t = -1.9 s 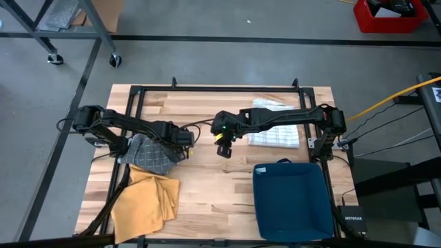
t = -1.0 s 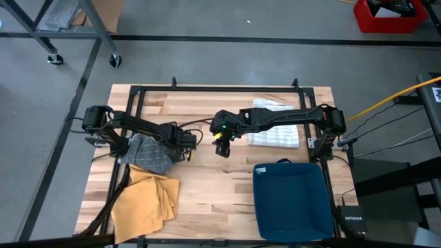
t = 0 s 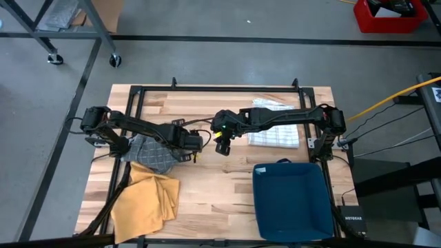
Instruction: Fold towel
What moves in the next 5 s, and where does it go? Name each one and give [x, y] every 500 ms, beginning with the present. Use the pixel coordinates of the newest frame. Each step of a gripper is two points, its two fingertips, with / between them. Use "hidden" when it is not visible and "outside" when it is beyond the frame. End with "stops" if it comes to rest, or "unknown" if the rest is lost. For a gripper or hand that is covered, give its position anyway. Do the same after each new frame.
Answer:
gray checked towel: [153, 152] [172, 141] [183, 134] [183, 134] [183, 135] [194, 129] [206, 122] [206, 124] [204, 125] [203, 125] [202, 128]
robot's left gripper: [187, 139]/[187, 139] [191, 124]/[191, 124] [189, 120]/[189, 120] [189, 120]/[189, 120] [190, 124]/[190, 124] [189, 128]/[190, 129] [192, 135]/[193, 141] [193, 126]/[195, 132] [192, 118]/[194, 123] [185, 90]/[189, 95] [180, 81]/[182, 87]
robot's right gripper: [215, 141]/[217, 133] [216, 141]/[218, 134] [209, 130]/[212, 122] [208, 135]/[210, 128] [207, 125]/[208, 122] [217, 105]/[217, 104] [224, 70]/[224, 70] [230, 61]/[230, 60] [225, 60]/[225, 60] [226, 61]/[226, 61] [221, 74]/[221, 74]

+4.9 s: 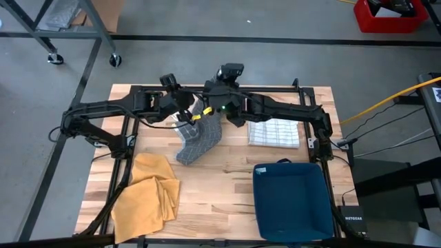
gray checked towel: [203, 127] [202, 133] [203, 126] [205, 121] [208, 127] [210, 138] [214, 147] [217, 155] [218, 160] stops
robot's left gripper: [181, 81]/[183, 86] [175, 113]/[176, 119] [181, 150]/[179, 156] [183, 152]/[181, 158] [156, 123]/[159, 129] [173, 138]/[174, 144] [182, 154]/[184, 158] [189, 164]/[189, 167] [192, 159]/[193, 162] [205, 142]/[206, 145] [212, 154]/[212, 156]
robot's right gripper: [221, 70]/[221, 70] [218, 85]/[218, 85] [219, 76]/[219, 76] [221, 72]/[221, 72] [226, 128]/[226, 128] [232, 167]/[232, 167] [240, 187]/[240, 187] [247, 199]/[247, 199] [256, 199]/[256, 199] [253, 202]/[253, 201] [253, 202]/[253, 202]

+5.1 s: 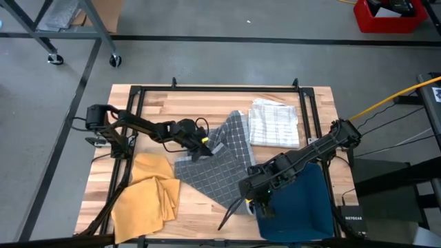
gray checked towel: [218, 161] [214, 163] [210, 164] [209, 166] [208, 168] stops
robot's left gripper: [212, 156]/[212, 156] [197, 167]/[197, 167] [164, 197]/[164, 198] [173, 193]/[172, 198] [160, 211]/[157, 215] [160, 214]/[158, 217] [168, 205]/[166, 207] [171, 188]/[169, 191] [173, 154]/[173, 156] [177, 144]/[177, 144] [181, 136]/[181, 136]
robot's right gripper: [252, 201]/[252, 201] [243, 179]/[243, 179] [243, 172]/[243, 172] [249, 195]/[249, 194] [252, 199]/[252, 199] [252, 199]/[252, 199] [254, 198]/[254, 197] [254, 197]/[254, 197] [253, 197]/[253, 197] [252, 198]/[252, 197] [251, 202]/[251, 202]

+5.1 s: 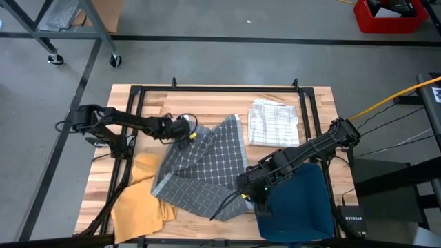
gray checked towel: [205, 168] [205, 154] [204, 147] [204, 144] [204, 144] [204, 144] [204, 145] [203, 148] [202, 153] [201, 159] [200, 162]
robot's left gripper: [181, 131]/[181, 131] [175, 110]/[175, 110] [175, 105]/[175, 105] [173, 127]/[173, 127] [166, 139]/[169, 142] [170, 146]/[173, 149] [170, 157]/[171, 159] [166, 171]/[166, 171] [153, 185]/[153, 188] [159, 194]/[156, 199] [151, 203]/[147, 208]

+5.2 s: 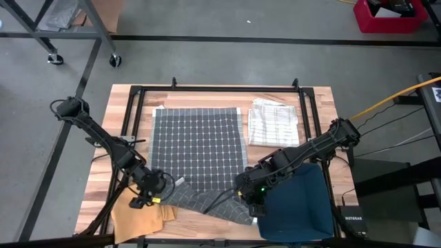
gray checked towel: [200, 163] [200, 163] [200, 163] [200, 163] [199, 164] [197, 157] [194, 148] stops
robot's left gripper: [157, 198]/[154, 204] [163, 198]/[160, 203] [160, 200]/[158, 204] [160, 200]/[158, 204] [157, 205]/[155, 209] [158, 206]/[157, 210] [159, 195]/[157, 200] [166, 202]/[163, 209] [151, 208]/[149, 214] [160, 202]/[160, 207] [185, 181]/[185, 187]
robot's right gripper: [246, 207]/[246, 200] [229, 176]/[230, 170] [213, 147]/[215, 143] [215, 166]/[216, 163] [217, 174]/[219, 171] [215, 159]/[216, 158] [216, 141]/[217, 140] stops

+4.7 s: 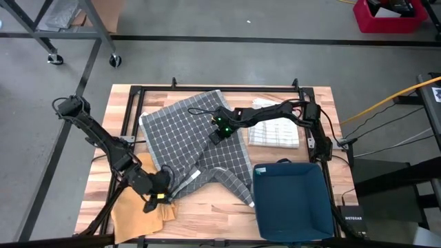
robot's left gripper: [173, 198]/[172, 203] [192, 177]/[192, 183] [196, 173]/[196, 179] [185, 169]/[187, 175] [187, 160]/[189, 166] [189, 165]/[192, 170] [189, 170]/[191, 176] [191, 172]/[192, 178] [193, 174]/[194, 180] [191, 163]/[193, 169] [189, 168]/[191, 174]

